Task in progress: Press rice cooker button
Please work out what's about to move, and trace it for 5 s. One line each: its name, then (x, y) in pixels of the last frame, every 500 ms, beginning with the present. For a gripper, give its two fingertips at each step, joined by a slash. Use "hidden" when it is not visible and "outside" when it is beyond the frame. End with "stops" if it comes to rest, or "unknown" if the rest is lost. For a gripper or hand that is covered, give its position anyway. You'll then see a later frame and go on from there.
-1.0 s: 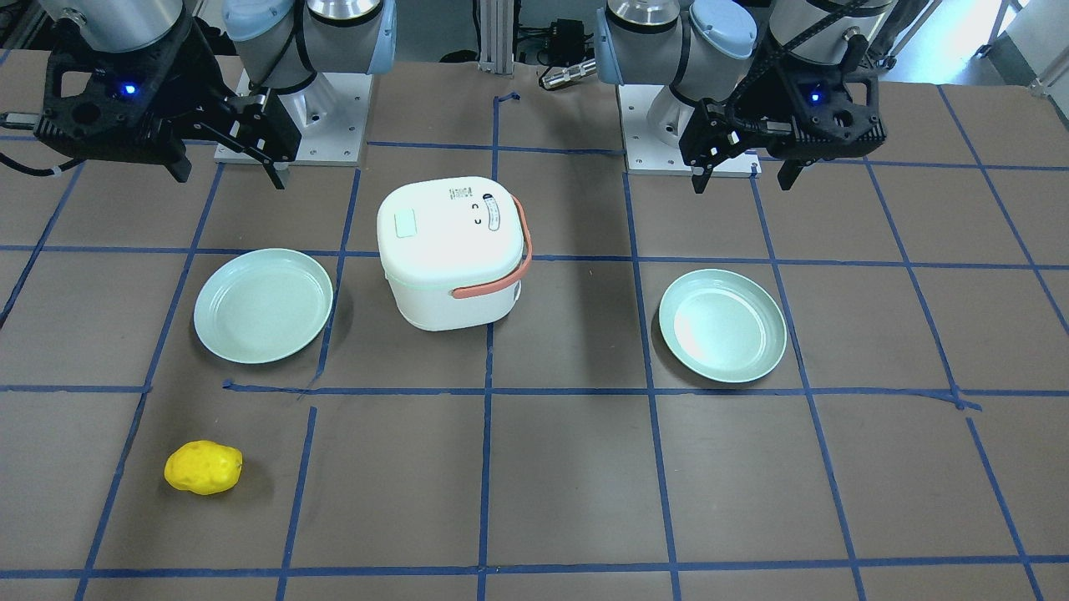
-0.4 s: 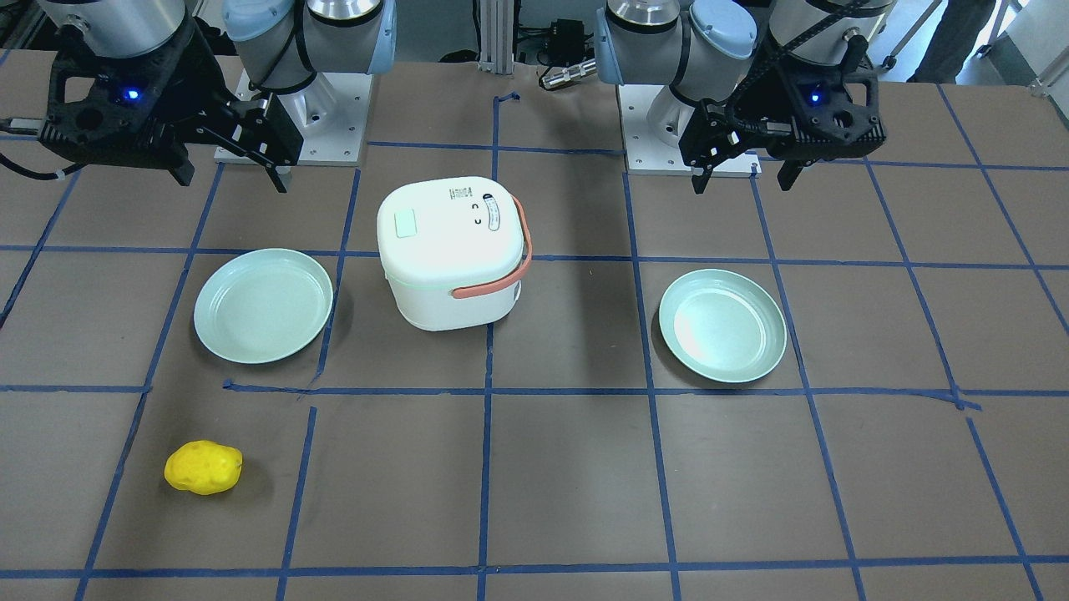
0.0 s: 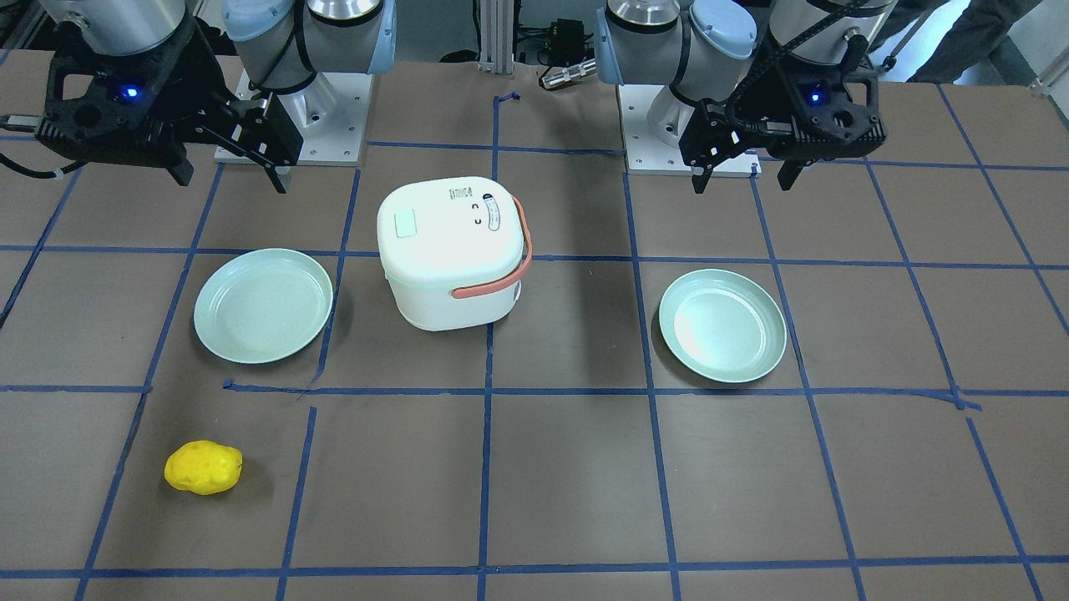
robot's right gripper: (281, 187)/(191, 178) (279, 190)/(190, 180) (281, 191)/(192, 182) (287, 195)/(229, 190) (325, 193)/(302, 193) (364, 194)/(344, 194) (384, 204)/(374, 204) (393, 199)/(393, 199) (404, 204)/(404, 204) stops

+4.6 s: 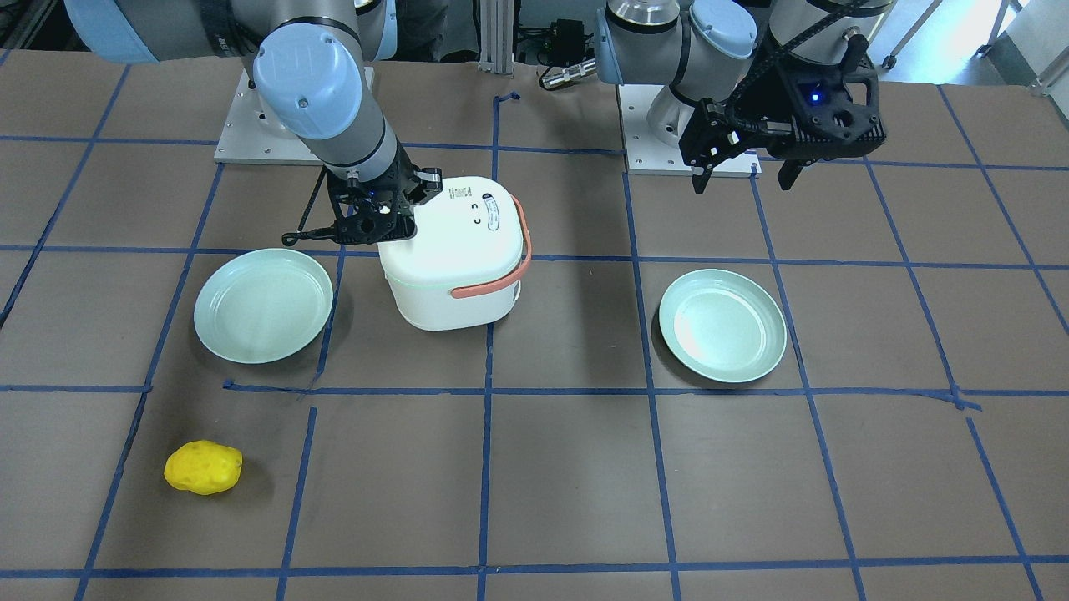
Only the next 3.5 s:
white rice cooker lid: (449, 227) (459, 210) (469, 193) (484, 186) (499, 179) (509, 174) stops
robot's right gripper: (406, 210)/(406, 210) (404, 208)/(404, 208) (402, 186)/(402, 186) (380, 186)/(345, 189) (315, 199)/(228, 194) (260, 216)/(174, 204) (252, 219)/(168, 205) (252, 218)/(167, 204)

